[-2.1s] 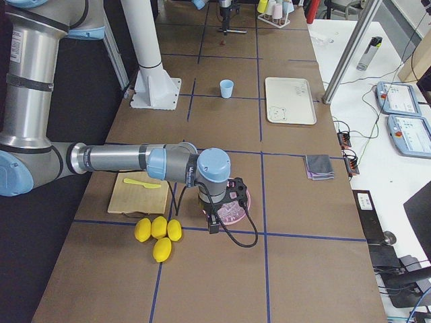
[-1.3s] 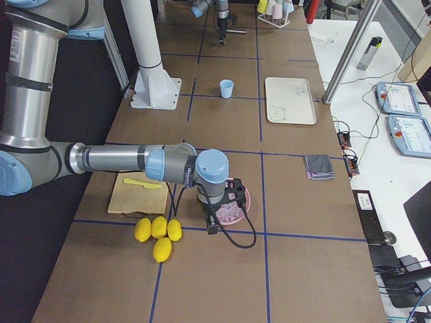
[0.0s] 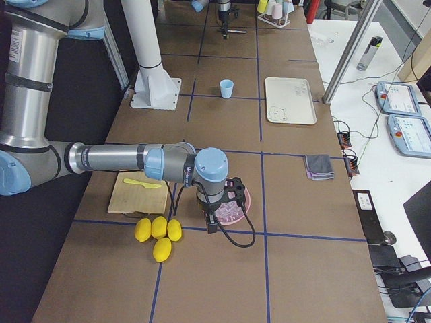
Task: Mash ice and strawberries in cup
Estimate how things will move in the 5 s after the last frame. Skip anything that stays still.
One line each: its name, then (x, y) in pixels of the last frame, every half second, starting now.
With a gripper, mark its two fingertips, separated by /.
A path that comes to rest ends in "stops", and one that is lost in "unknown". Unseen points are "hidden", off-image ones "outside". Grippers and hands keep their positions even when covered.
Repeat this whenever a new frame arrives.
small red strawberry: (225, 37) (226, 30) (224, 41) (222, 54) (224, 63) (226, 72) (227, 80) hidden hidden hidden hidden
robot's left gripper: (227, 39)/(226, 41) (229, 30)/(228, 33) (227, 35)/(226, 38) (225, 54)/(225, 56) (229, 69)/(230, 72) (232, 78)/(232, 81) (230, 79)/(231, 82) (229, 78)/(230, 84) (228, 73)/(229, 82) (234, 54)/(232, 62) (247, 30)/(244, 37)

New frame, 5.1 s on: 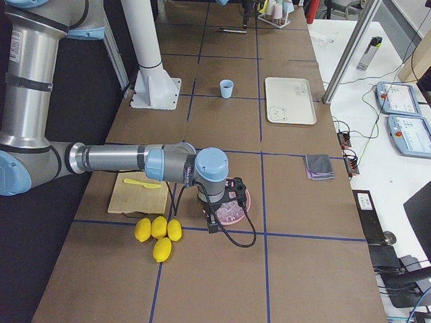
metal muddler with black tip: (233, 30) (233, 30) (233, 30) (233, 30) (233, 30) (233, 30) (234, 30) (235, 30) (241, 26) (244, 25) (242, 32)
robot's left gripper: (248, 24)/(246, 31) (247, 18)/(245, 25) (245, 22)/(244, 29) (244, 25)/(243, 31) (242, 27)/(242, 33) (241, 32)/(241, 38) (241, 35)/(240, 38) (242, 35)/(242, 36) (251, 28)/(249, 30) (258, 21)/(256, 21) (264, 17)/(261, 17)

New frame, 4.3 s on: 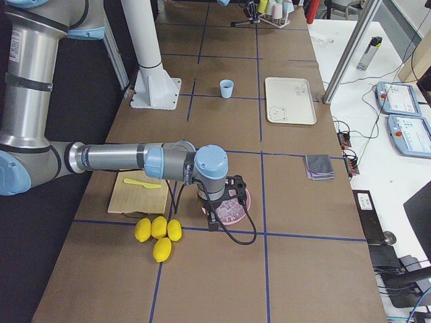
metal muddler with black tip: (244, 22) (243, 29) (241, 36) (239, 43) (236, 52) (232, 61) (231, 66) (231, 65) (232, 64) (231, 58) (228, 50)
robot's left gripper: (256, 24)/(254, 25) (263, 16)/(260, 17) (261, 27)/(257, 27) (249, 33)/(244, 33) (238, 44)/(233, 45) (238, 54)/(233, 55) (238, 59)/(233, 59) (236, 63)/(231, 64) (237, 58)/(232, 58) (241, 46)/(236, 47) (239, 40)/(234, 41)

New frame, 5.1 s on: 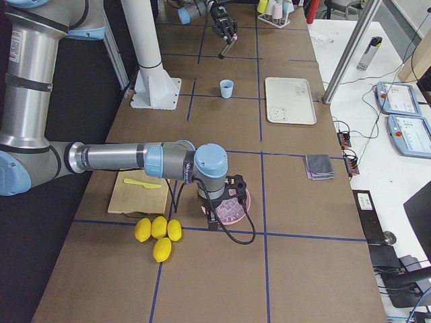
metal muddler with black tip: (228, 47) (230, 37) (233, 27) (236, 17) (236, 18) (235, 20) (234, 22) (232, 26) stops
robot's left gripper: (239, 40)/(234, 41) (241, 45)/(237, 47) (243, 35)/(240, 37) (247, 21)/(245, 24) (246, 13)/(246, 16) (243, 18)/(243, 20) (242, 26)/(241, 28) (239, 29)/(239, 31) (240, 30)/(240, 33) (241, 29)/(240, 34) (242, 22)/(241, 28)

